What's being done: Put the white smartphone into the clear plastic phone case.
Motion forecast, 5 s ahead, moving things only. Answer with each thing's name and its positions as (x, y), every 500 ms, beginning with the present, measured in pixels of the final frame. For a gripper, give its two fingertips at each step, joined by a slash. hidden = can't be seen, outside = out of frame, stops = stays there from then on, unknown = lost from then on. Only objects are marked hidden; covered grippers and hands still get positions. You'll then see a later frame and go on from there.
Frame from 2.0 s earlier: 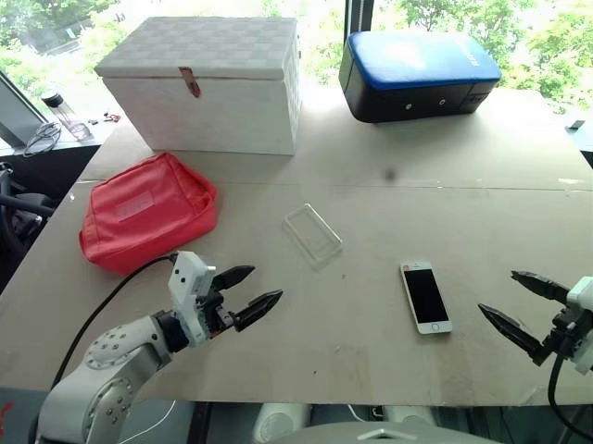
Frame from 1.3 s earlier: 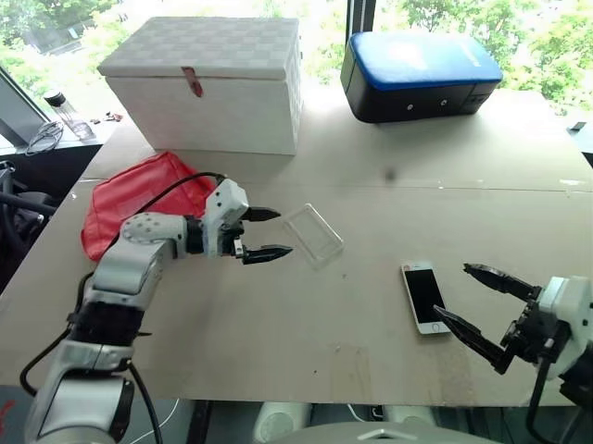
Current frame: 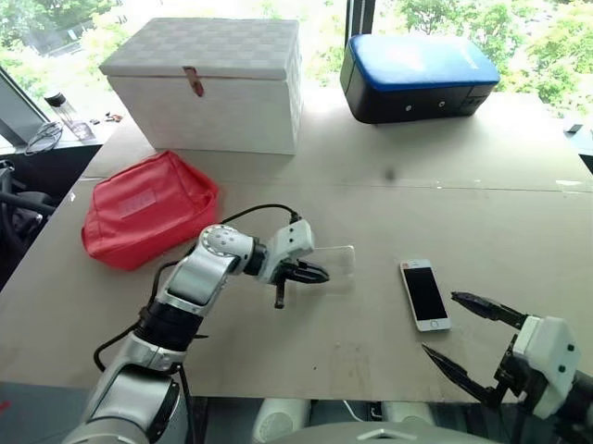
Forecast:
white smartphone: (425, 297) (425, 297) (425, 297) (417, 292) (378, 266) (339, 240) (345, 255) (342, 263) (341, 265) (340, 267) (339, 271)
clear plastic phone case: (322, 263) (324, 264) (325, 266) (326, 267) (323, 268) (321, 270) (321, 270) (321, 270) (320, 271) (320, 272) (319, 279)
left gripper: (328, 275)/(330, 279) (315, 267)/(321, 288) (302, 260)/(312, 297) (290, 256)/(304, 302) (274, 267)/(293, 309) (258, 278)/(282, 316) (257, 279)/(283, 318) (261, 282)/(286, 322) (261, 280)/(287, 320) stops
right gripper: (422, 344)/(451, 293) (413, 327)/(446, 293) (405, 311)/(441, 292) (395, 297)/(429, 287) (366, 277)/(385, 255) (336, 257)/(340, 224) (347, 271)/(343, 238) (345, 279)/(338, 246) (344, 280)/(335, 247) (344, 283)/(335, 247) (340, 277)/(333, 247)

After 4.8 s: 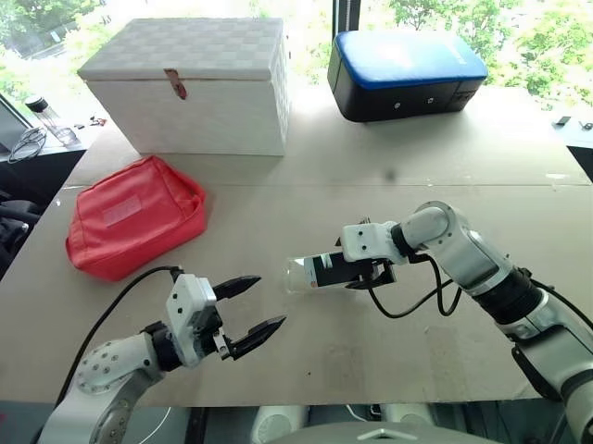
white smartphone: (339, 268) (338, 275) (338, 275) (337, 275) (337, 272) (350, 250) (348, 250) (346, 252) (343, 256) stops
clear plastic phone case: (321, 273) (317, 288) (317, 288) (317, 287) (317, 280) (331, 252) (329, 252) (326, 254) (323, 255) stops
left gripper: (261, 277)/(286, 316) (258, 277)/(283, 315) (256, 289)/(281, 327) (250, 291)/(275, 329) (243, 284)/(268, 322) (246, 275)/(271, 311) (251, 265)/(279, 300) (252, 267)/(280, 301) (249, 272)/(274, 309) (240, 269)/(262, 306) (237, 264)/(260, 300)
right gripper: (345, 287)/(335, 243) (334, 262)/(331, 252) (330, 296)/(327, 291) (317, 313)/(315, 309) (305, 309)/(303, 305) (318, 275)/(317, 271) (340, 219)/(339, 216) (350, 234)/(349, 231) (351, 233)/(350, 229) (334, 245)/(333, 242) (327, 253)/(326, 250)

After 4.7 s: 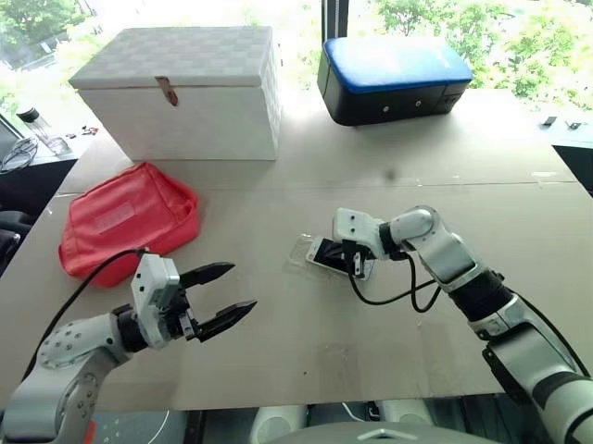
left gripper: (235, 265)/(258, 301) (239, 263)/(261, 299) (242, 262)/(265, 297) (246, 259)/(269, 293) (246, 259)/(270, 293) (247, 258)/(271, 292) (247, 258)/(272, 291) (249, 260)/(273, 293) (251, 262)/(275, 295) stops
right gripper: (324, 257)/(323, 254) (329, 251)/(328, 248) (334, 245)/(333, 241) (336, 240)/(335, 237) (327, 243)/(326, 240) (317, 247)/(316, 244) (309, 252)/(308, 248) (343, 217)/(342, 214) (348, 248)/(347, 244) (347, 254)/(346, 252) (354, 251)/(353, 247)

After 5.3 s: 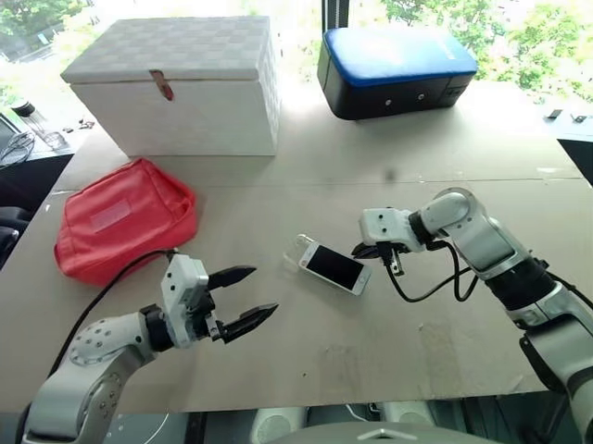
white smartphone: (335, 268) (335, 268) (335, 268) (335, 268) (339, 266) (346, 261) stops
clear plastic phone case: (317, 262) (317, 262) (317, 262) (317, 262) (321, 260) (327, 255) stops
left gripper: (257, 268)/(279, 304) (280, 283)/(296, 321) (311, 292)/(315, 300) (326, 295)/(326, 299) (331, 286)/(332, 290) (339, 280)/(339, 283) (342, 277)/(343, 280) (323, 273)/(324, 276) (292, 273)/(293, 275) (272, 266)/(273, 269) (290, 247)/(290, 250)
right gripper: (352, 256)/(351, 253) (354, 257)/(353, 253) (362, 249)/(362, 245) (363, 246)/(361, 243) (362, 247)/(361, 243) (364, 239)/(363, 235) (363, 250)/(362, 246) (355, 223)/(354, 219) (334, 231)/(334, 228) (314, 245)/(314, 242) (360, 256)/(360, 252)

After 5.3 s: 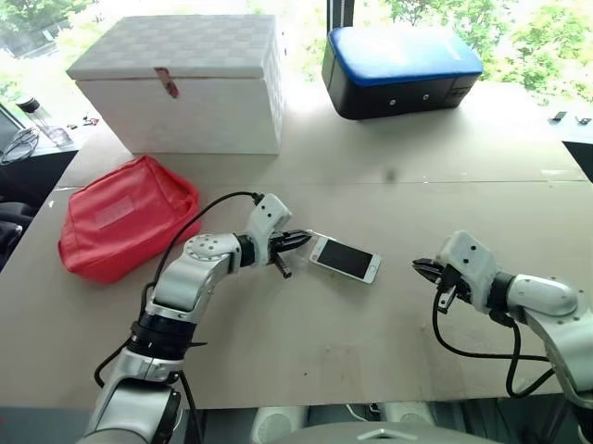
clear plastic phone case: (327, 253) (327, 253) (328, 254) (333, 256) (341, 258) (345, 260) (349, 262) (349, 262) (348, 265) (350, 267) (351, 269)
left gripper: (310, 233)/(311, 236) (288, 232)/(289, 235) (297, 240)/(298, 243) (303, 246)/(303, 250) (309, 255)/(309, 257) (318, 256)/(318, 258) (348, 254)/(348, 257) (344, 257)/(344, 260) (349, 256)/(348, 261) (351, 257)/(350, 260) (340, 245)/(340, 249)
right gripper: (412, 265)/(412, 262) (392, 269)/(391, 265) (383, 265)/(383, 261) (380, 263)/(380, 260) (380, 260)/(380, 256) (380, 256)/(380, 252) (381, 245)/(380, 242) (370, 252)/(370, 248) (373, 254)/(373, 250) (372, 261)/(372, 258) (373, 259)/(373, 255)

